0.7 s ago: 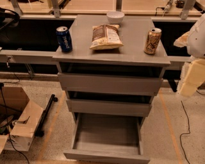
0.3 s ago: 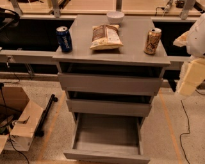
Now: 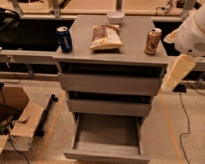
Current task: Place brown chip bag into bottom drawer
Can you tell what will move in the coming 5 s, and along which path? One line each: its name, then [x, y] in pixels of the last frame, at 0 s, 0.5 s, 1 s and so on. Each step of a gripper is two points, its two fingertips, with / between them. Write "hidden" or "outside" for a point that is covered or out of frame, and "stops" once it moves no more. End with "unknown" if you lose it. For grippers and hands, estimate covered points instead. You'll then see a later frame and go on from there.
brown chip bag: [106, 37] [106, 37] [106, 37] [106, 37] [106, 37] [106, 37] [107, 37] [107, 36] [107, 36] [111, 37] [118, 39]
robot gripper: [165, 89]/[164, 40] [155, 79]/[156, 34] [148, 73]/[151, 31] [138, 67]/[145, 27] [122, 57]/[134, 23] [109, 50]/[122, 26] [102, 50]/[113, 30] [99, 50]/[106, 33] [102, 44]/[105, 36] [111, 36]/[112, 33] [119, 35]/[120, 32]

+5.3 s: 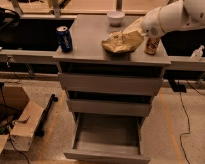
brown chip bag: [121, 42] [119, 52] [118, 61] [117, 68] [118, 76] [115, 78] [115, 79] [115, 81] [116, 87] [121, 134] [131, 163]
robot gripper: [122, 37]/[123, 33] [120, 49]/[120, 45] [119, 58]/[119, 55] [118, 70]/[118, 67] [118, 84]/[119, 80] [112, 91]/[113, 88] [110, 95]/[111, 93] [110, 97]/[111, 94] [113, 104]/[114, 101] [116, 113]/[115, 110] [110, 109]/[109, 106]

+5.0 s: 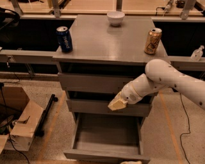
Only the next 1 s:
robot gripper: [110, 109]/[109, 106] [106, 109]/[105, 107] [106, 110]/[104, 108]

